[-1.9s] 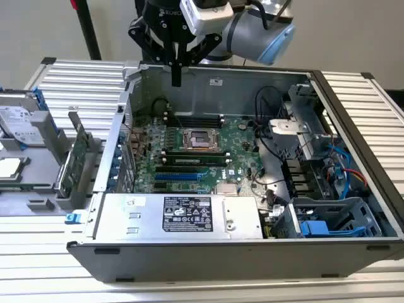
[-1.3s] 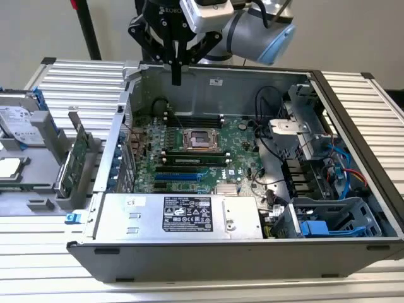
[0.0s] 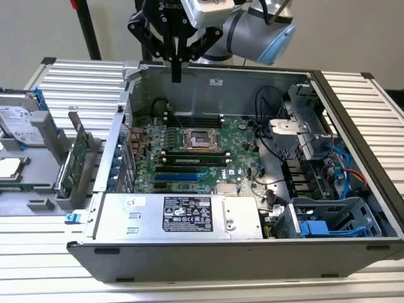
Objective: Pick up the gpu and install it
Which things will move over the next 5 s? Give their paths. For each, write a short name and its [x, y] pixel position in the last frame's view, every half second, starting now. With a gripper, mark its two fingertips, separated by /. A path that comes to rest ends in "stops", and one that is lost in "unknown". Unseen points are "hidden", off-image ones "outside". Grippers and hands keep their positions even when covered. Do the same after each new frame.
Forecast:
gripper: [177, 79]/[177, 79] [177, 78]/[177, 78] [177, 76]/[177, 76] [177, 75]/[177, 75] [177, 74]/[177, 74] [177, 73]/[177, 73] [177, 72]/[177, 72] [177, 71]/[177, 71] [176, 71]/[176, 71] stops

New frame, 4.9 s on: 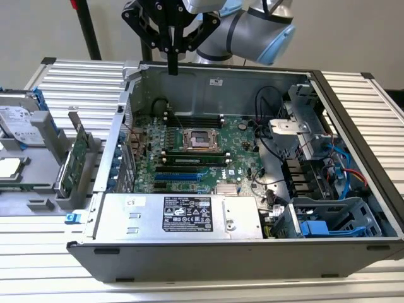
gripper: [174, 71]/[174, 71] [172, 71]/[172, 71] [171, 71]/[171, 71] [169, 71]/[169, 71] [168, 71]/[168, 71] [166, 70]/[166, 70] [163, 70]/[163, 70] [159, 70]/[159, 70] [155, 70]/[155, 70] [152, 70]/[152, 70] [148, 70]/[148, 70]

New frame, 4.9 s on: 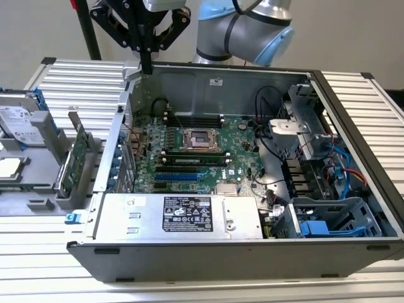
gripper: [149, 70]/[149, 70] [146, 70]/[146, 70] [142, 69]/[142, 69] [139, 69]/[139, 69] [136, 69]/[136, 69] [133, 69]/[133, 69] [130, 69]/[130, 69] [127, 69]/[127, 69] [123, 69]/[123, 69] [120, 68]/[120, 68] [117, 68]/[117, 68]

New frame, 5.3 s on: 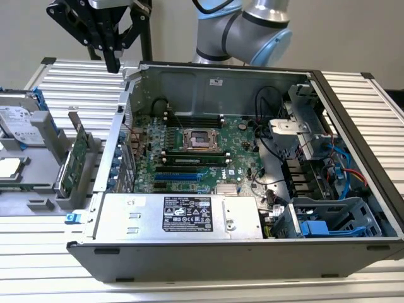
gripper: [115, 68]/[115, 68] [112, 68]/[112, 68] [109, 68]/[109, 68] [106, 68]/[106, 68] [103, 68]/[103, 68] [99, 68]/[99, 68] [96, 69]/[96, 69] [93, 69]/[93, 69] [90, 69]/[90, 69] [87, 69]/[87, 69] [84, 70]/[84, 70]

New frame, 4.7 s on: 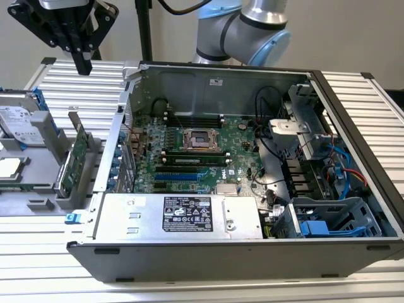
gripper: [86, 70]/[86, 70] [83, 70]/[83, 70] [80, 70]/[80, 70] [77, 71]/[77, 71] [74, 71]/[74, 71] [70, 71]/[70, 71] [67, 72]/[67, 72] [63, 72]/[63, 72] [60, 72]/[60, 72] [56, 72]/[56, 72] [52, 73]/[52, 73]

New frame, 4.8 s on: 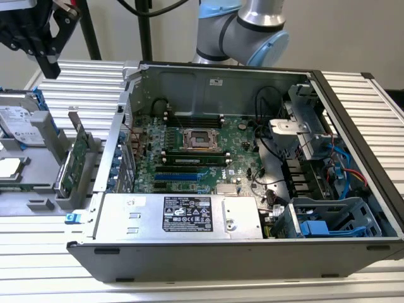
gripper: [54, 73]/[54, 73] [50, 73]/[50, 73] [47, 73]/[47, 73] [43, 74]/[43, 74] [40, 74]/[40, 74] [37, 74]/[37, 74] [36, 74]/[36, 74] [36, 74]/[36, 74] [35, 75]/[35, 75] [34, 77]/[34, 77] [31, 79]/[31, 79]

